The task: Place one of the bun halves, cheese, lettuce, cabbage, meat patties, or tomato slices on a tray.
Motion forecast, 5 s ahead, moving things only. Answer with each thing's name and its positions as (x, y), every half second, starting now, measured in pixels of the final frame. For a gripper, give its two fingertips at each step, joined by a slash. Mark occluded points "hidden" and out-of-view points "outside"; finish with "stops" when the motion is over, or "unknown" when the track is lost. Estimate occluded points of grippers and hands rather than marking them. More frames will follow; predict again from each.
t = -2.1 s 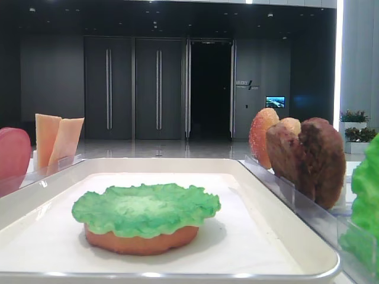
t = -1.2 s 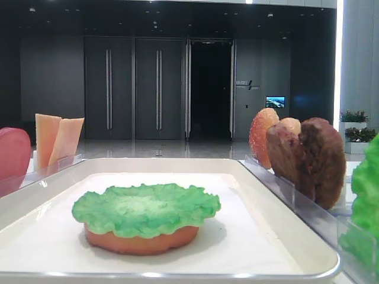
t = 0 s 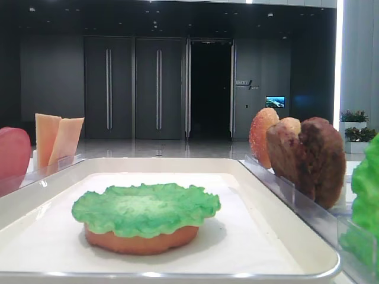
robot's left gripper: outside outside outside outside outside outside/(28, 108) (0, 123)/(49, 120) outside/(46, 126) (0, 150)/(48, 152) outside/(31, 154) outside/(16, 159)

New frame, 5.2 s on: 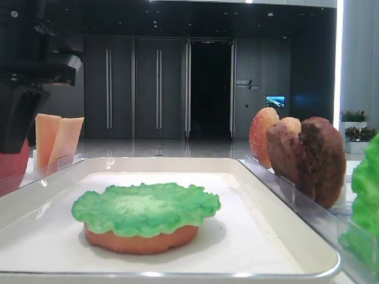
red tomato slice: (3, 162) (6, 155) (18, 143) (45, 127) (82, 106) (107, 105) (136, 101) (151, 106) (164, 132) (174, 154) (180, 165)
robot's left gripper: outside/(7, 158) outside (13, 132)/(17, 133) (34, 111)/(38, 111) (68, 93)/(73, 92) (105, 99)/(109, 97) (125, 95)/(130, 93) (142, 94)/(147, 91) (149, 125)/(154, 122) (166, 142)/(171, 140) (170, 157)/(174, 154)

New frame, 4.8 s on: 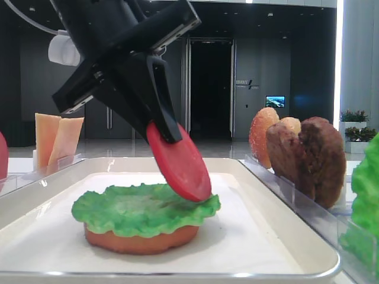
red tomato slice: (179, 161) (180, 168) (177, 169) (168, 173) (161, 182) (153, 200) stops
robot's left gripper: (169, 151)/(174, 149) (170, 158)/(175, 155) (160, 164)/(185, 150) (145, 173)/(193, 145) (126, 175)/(179, 148) (109, 166)/(162, 142) (70, 131)/(121, 114) (32, 82)/(76, 74) (31, 71)/(73, 65) outside/(34, 52) outside

